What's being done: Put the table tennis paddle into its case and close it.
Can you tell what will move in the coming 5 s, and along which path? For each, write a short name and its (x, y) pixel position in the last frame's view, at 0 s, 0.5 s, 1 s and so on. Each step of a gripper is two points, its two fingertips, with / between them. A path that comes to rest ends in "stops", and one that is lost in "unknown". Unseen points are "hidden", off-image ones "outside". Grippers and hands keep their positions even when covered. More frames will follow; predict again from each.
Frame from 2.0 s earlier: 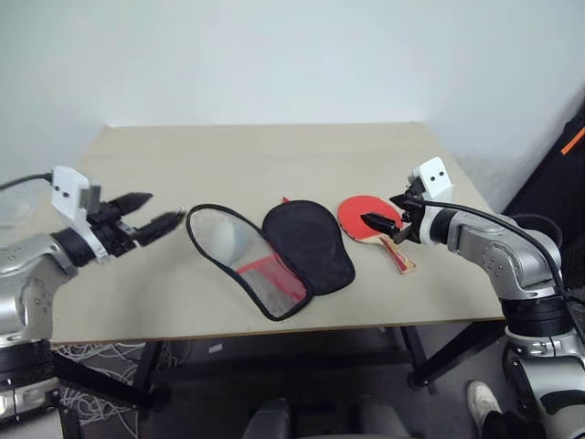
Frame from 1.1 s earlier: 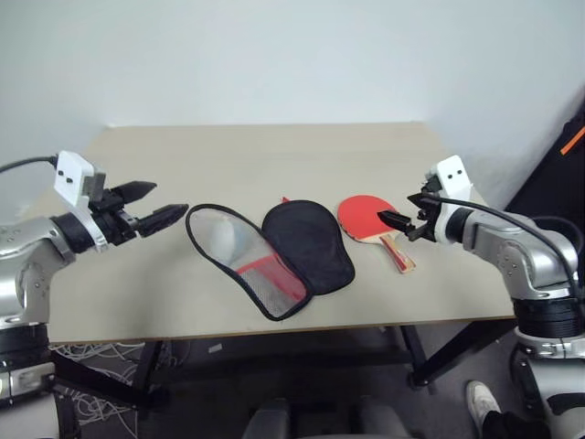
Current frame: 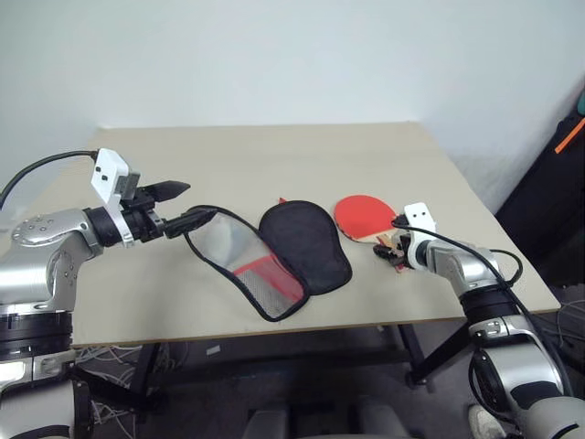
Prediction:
red table tennis paddle: (369, 226) (378, 216) (295, 198) (292, 226) (292, 232) (292, 235) (292, 235) (296, 235) stops
red and black paddle case: (271, 256) (269, 255) (263, 256) (263, 256) (263, 256) (263, 256) (260, 258) (273, 252) (294, 234) (304, 243) (304, 243)
blue and white plush zipper charm: (224, 241) (224, 241) (218, 242) (218, 242) (218, 242) (218, 242) (215, 243) (220, 246) (236, 226) (240, 216) (240, 216)
left gripper: (218, 211)/(191, 186) (219, 218)/(193, 193) (222, 213)/(197, 187) (223, 215)/(197, 190) (224, 216)/(197, 191) (224, 216)/(197, 191) (162, 223)/(143, 211) (204, 234)/(194, 228) (281, 198)/(273, 196) (298, 236)/(292, 232) (309, 260)/(303, 256)
right gripper: (373, 248)/(396, 234) (383, 240)/(391, 235) (311, 227)/(320, 222) (306, 251)/(315, 245) (306, 257)/(315, 252) (291, 241)/(316, 226) (360, 202)/(386, 187) (358, 201)/(385, 187) (355, 184)/(382, 168) (367, 210)/(391, 186) (361, 219)/(386, 197)

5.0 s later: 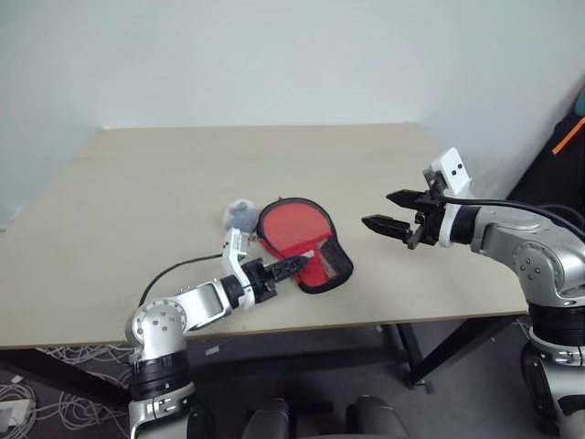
red table tennis paddle: (298, 235) (301, 234) (302, 233) (303, 233) (303, 233) (303, 233) (304, 233) (305, 233) (319, 255) (333, 279) (334, 285)
red and black paddle case: (304, 243) (306, 243) (307, 242) (307, 241) (307, 241) (307, 241) (309, 241) (309, 241) (321, 266) (334, 292) (335, 299)
blue and white plush zipper charm: (240, 216) (242, 216) (242, 216) (242, 216) (242, 216) (242, 216) (243, 216) (244, 217) (255, 228) (266, 243) (269, 248)
left gripper: (309, 260)/(303, 256) (308, 273)/(302, 269) (315, 266)/(309, 263) (318, 259)/(312, 256) (320, 258)/(314, 255) (322, 258)/(316, 254) (326, 254)/(321, 251) (319, 273)/(314, 269) (327, 303)/(323, 299) (333, 333)/(327, 328) (336, 341)/(330, 336)
right gripper: (361, 219)/(386, 197) (358, 222)/(383, 200) (352, 222)/(377, 200) (347, 221)/(373, 200) (346, 220)/(372, 201) (344, 219)/(371, 201) (342, 218)/(369, 200) (341, 214)/(369, 197) (339, 217)/(367, 198) stops

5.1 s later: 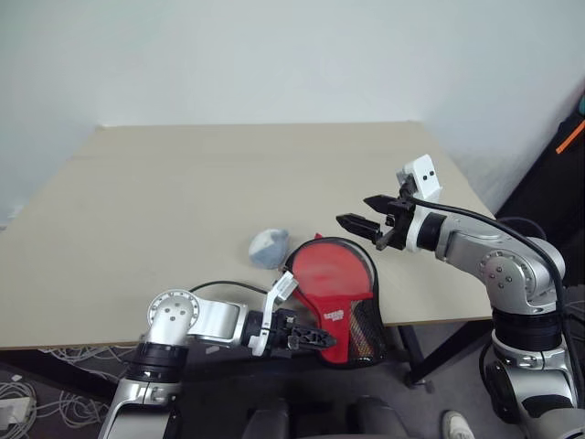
blue and white plush zipper charm: (270, 249) (266, 248) (266, 248) (265, 248) (270, 247) (277, 249) (279, 253) (276, 248) (273, 235) (278, 219) (303, 203)
left gripper: (336, 342)/(331, 338) (314, 340)/(309, 335) (268, 257)/(254, 248) (261, 219)/(246, 214) (265, 237)/(259, 235) (279, 239)/(272, 239) (285, 248)/(278, 248) (279, 243)/(272, 243) (275, 229)/(270, 231) (279, 213)/(275, 218) (305, 199)/(299, 202)
right gripper: (335, 217)/(363, 199) (334, 214)/(361, 196) (325, 219)/(346, 208) (316, 233)/(325, 230) (309, 257)/(313, 254) (308, 265)/(313, 262) stops

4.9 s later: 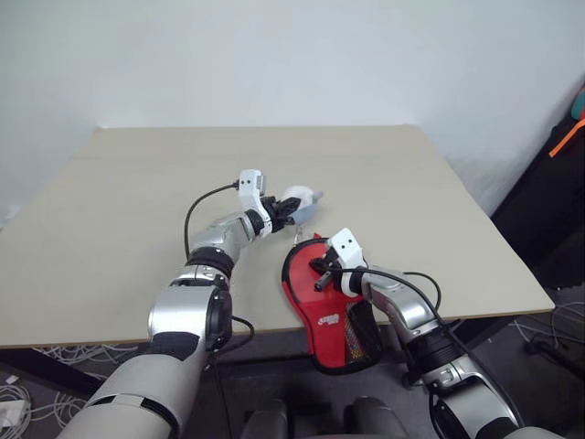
blue and white plush zipper charm: (299, 204) (321, 201) (331, 223) (336, 238) (334, 247) (327, 249) (325, 250) (319, 251) (317, 248) (314, 235) (316, 231)
left gripper: (301, 199)/(295, 203) (323, 197)/(316, 200) (334, 219)/(326, 219) (343, 237)/(334, 228) (347, 232)/(331, 215) (305, 197)/(295, 191) (282, 224)/(274, 220) (277, 229)/(270, 225) (286, 238)/(279, 234) (321, 255)/(315, 252) (326, 260)/(321, 257)
right gripper: (309, 263)/(313, 261) (309, 263)/(314, 261) (323, 280)/(326, 277) (334, 278)/(337, 274) (337, 279)/(341, 275) (337, 274)/(350, 252) (320, 253)/(341, 228) (311, 262)/(333, 237) (319, 250)/(329, 240) (314, 236)/(324, 229) (317, 232)/(325, 225)

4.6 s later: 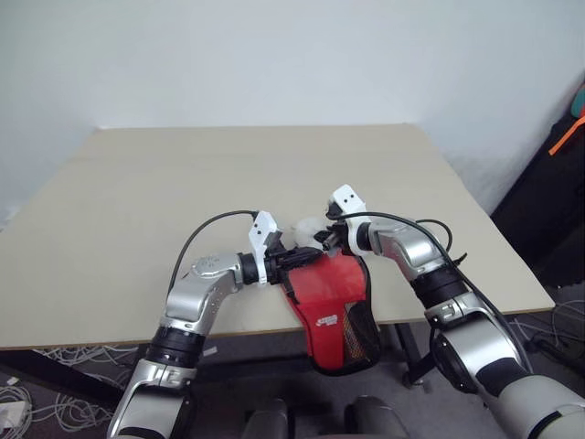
red table tennis paddle: (330, 292) (330, 291) (329, 290) (329, 290) (330, 289) (331, 289) (332, 289) (333, 290) (337, 296) (338, 301) (338, 301)
red and black paddle case: (332, 306) (331, 306) (331, 306) (331, 305) (332, 304) (333, 304) (334, 304) (335, 306) (336, 312) (336, 317) (336, 317)
blue and white plush zipper charm: (313, 235) (317, 230) (321, 226) (335, 223) (355, 226) (378, 232) (398, 257) (417, 284) (428, 316) (429, 318) (417, 345)
left gripper: (324, 252)/(318, 250) (327, 262)/(321, 258) (330, 271)/(325, 267) (332, 275)/(328, 271) (333, 276)/(328, 272) (334, 277)/(329, 273) (334, 277)/(330, 273) (335, 277)/(330, 274) (336, 278)/(331, 275) stops
right gripper: (314, 236)/(324, 229) (317, 231)/(326, 224) (321, 225)/(328, 219) (334, 222)/(341, 217) (356, 224)/(363, 219) (378, 231)/(386, 225) (400, 257)/(407, 248) (421, 286)/(428, 274) (436, 319)/(442, 302) (436, 321)/(443, 305) (427, 349)/(433, 332)

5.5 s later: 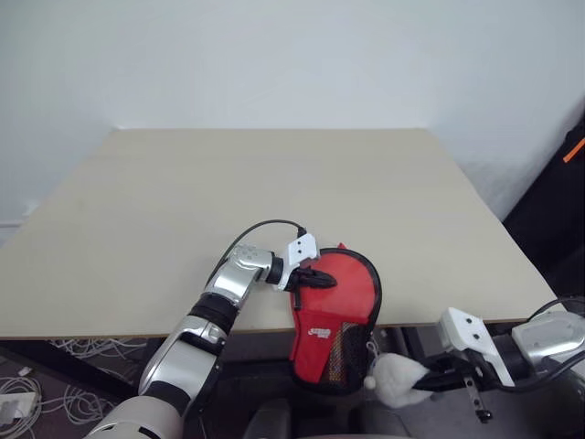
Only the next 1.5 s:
blue and white plush zipper charm: (399, 380) (383, 422) (371, 423) (366, 416)
left gripper: (337, 284)/(333, 280) (341, 282)/(336, 278) (335, 278)/(328, 267) (322, 276)/(310, 253)
right gripper: (412, 386)/(418, 367) (398, 425)/(404, 408) (386, 372)/(401, 366) (386, 301)/(411, 293)

